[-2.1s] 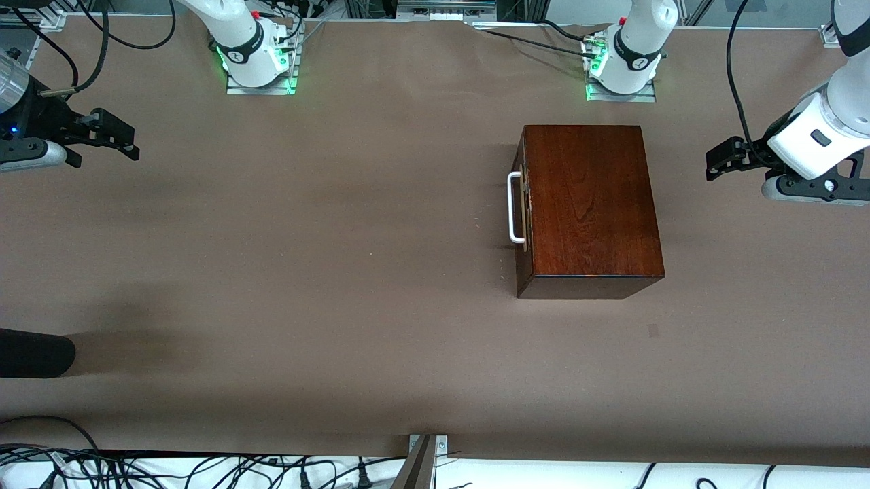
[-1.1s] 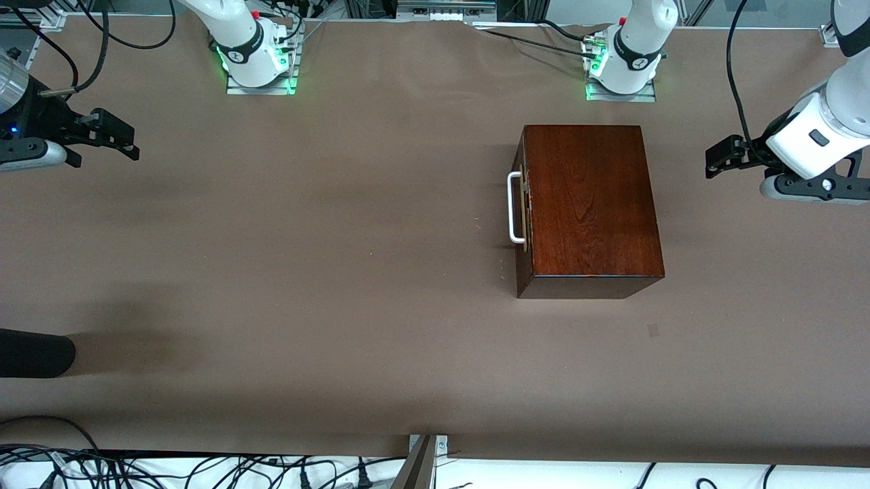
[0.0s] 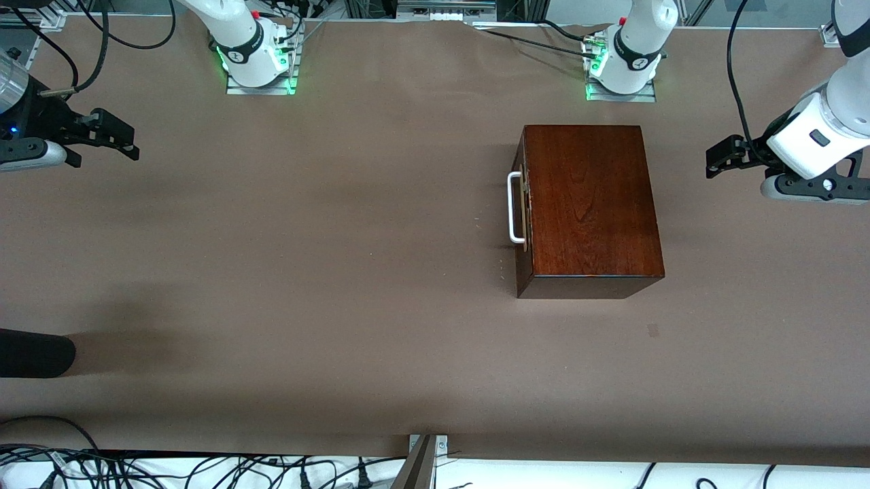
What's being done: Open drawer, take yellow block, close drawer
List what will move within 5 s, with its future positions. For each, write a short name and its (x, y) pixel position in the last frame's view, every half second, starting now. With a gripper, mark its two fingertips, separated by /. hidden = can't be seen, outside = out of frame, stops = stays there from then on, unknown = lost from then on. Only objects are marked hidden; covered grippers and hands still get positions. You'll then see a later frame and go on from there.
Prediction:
wooden drawer with white handle: (582, 208) (582, 208) (582, 208) (582, 208) (582, 208) (582, 208) (582, 208) (582, 208) (582, 208) (577, 208) (558, 208)
robot's left gripper: (709, 171)/(764, 175) (659, 160)/(714, 166) (550, 166)/(600, 165) (488, 189)/(531, 182) (477, 203)/(517, 195) (477, 210)/(515, 202) (479, 210)/(515, 202) (479, 212)/(514, 204) (479, 213)/(514, 206) (473, 213)/(508, 206) (456, 213)/(492, 206)

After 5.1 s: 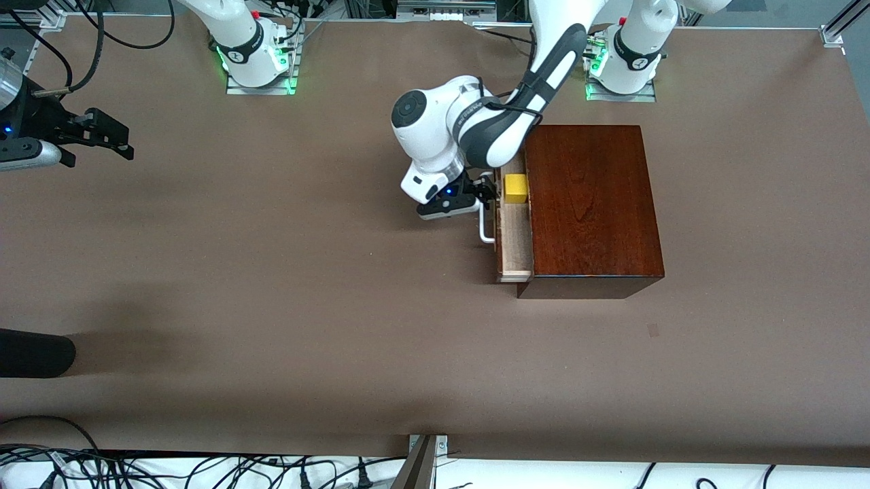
wooden drawer with white handle: (553, 208) (541, 208) (533, 208) (528, 208) stops
yellow block: (515, 187) (503, 187) (495, 186) (490, 186) stops
robot's left gripper: (449, 212)/(485, 205) (435, 210)/(471, 204) (427, 209)/(463, 203) (426, 207)/(462, 200) (418, 191)/(454, 185) (413, 174)/(452, 167) (470, 165)/(516, 164) (568, 187)/(621, 196) (634, 189)/(689, 201) (714, 202)/(768, 214) (725, 182)/(778, 190)
robot's right gripper: (77, 162)/(130, 155) (77, 162)/(130, 155) (78, 163)/(131, 156) (84, 166)/(137, 159) (91, 176)/(143, 169) (94, 179)/(145, 172) (123, 184)/(174, 172) (209, 188)/(253, 163) (354, 169)/(382, 133) (458, 166)/(473, 129) (476, 183)/(479, 148)

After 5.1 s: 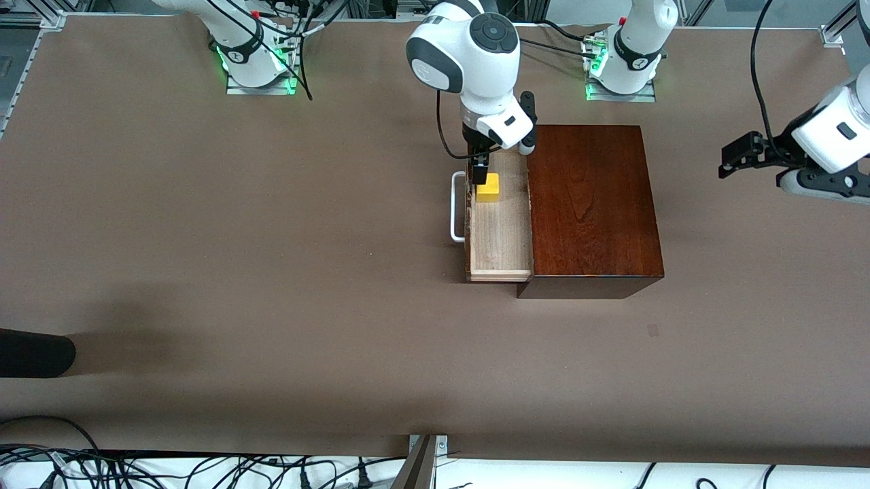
yellow block: (487, 186) (487, 186) (487, 186) (487, 186) (477, 177) (467, 168) (411, 187) (285, 224) (209, 225) (202, 233) (224, 237)
robot's left gripper: (722, 173)/(775, 181) (714, 172)/(767, 181) (714, 175)/(766, 183) (714, 175)/(767, 183) (714, 175)/(767, 183) (714, 175)/(766, 183) (714, 175)/(766, 183) (710, 174)/(763, 183) (682, 158)/(734, 174) (589, 136)/(630, 167) (491, 145)/(515, 186)
robot's right gripper: (477, 183)/(479, 148) (487, 189)/(487, 155) (490, 198)/(490, 165) (488, 199)/(488, 177) (488, 198)/(488, 179) (489, 173)/(493, 151) (401, 204)/(415, 179) (264, 238)/(293, 219) (175, 225)/(205, 213) (187, 240)/(212, 235) (216, 241)/(237, 240)

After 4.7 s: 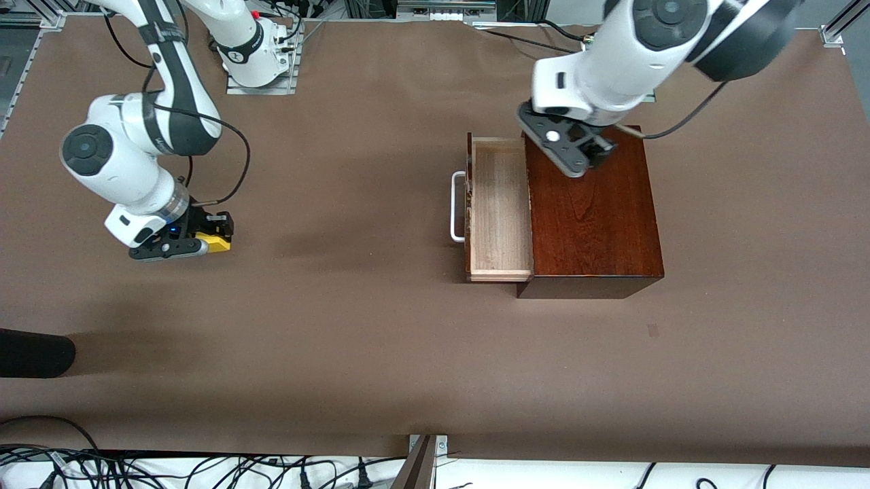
wooden drawer with white handle: (525, 208) (525, 208) (525, 208) (528, 208) (549, 208) (570, 208) (579, 208) stops
yellow block: (213, 239) (232, 236) (244, 233) (254, 231) stops
robot's left gripper: (540, 124)/(574, 160) (466, 156)/(482, 199) (423, 166)/(423, 205) (441, 186)/(436, 220) (453, 185)/(449, 220) (489, 191)/(487, 227) (505, 194)/(504, 231) (501, 182)/(508, 220) (536, 147)/(561, 185) (669, 200)/(717, 229) (706, 191)/(763, 206)
robot's right gripper: (203, 241)/(227, 239) (226, 238)/(246, 238) (241, 235)/(261, 234) (246, 235)/(266, 232) (235, 238)/(268, 233) (193, 214)/(231, 208) (125, 181)/(173, 172) (105, 173)/(158, 163) (99, 174)/(153, 164) stops

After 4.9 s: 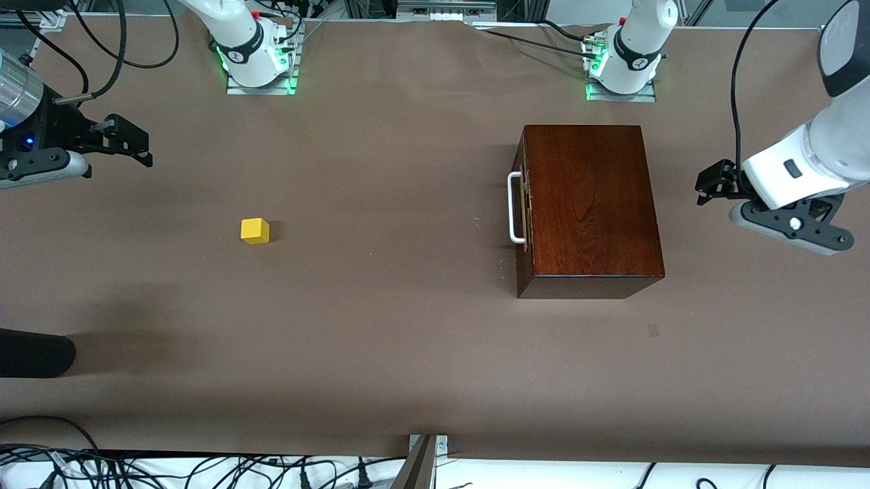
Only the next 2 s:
robot's left gripper: (703, 198)/(759, 216) (734, 164)/(790, 169) (727, 156)/(783, 158) (711, 166)/(768, 172) (706, 180)/(762, 185)

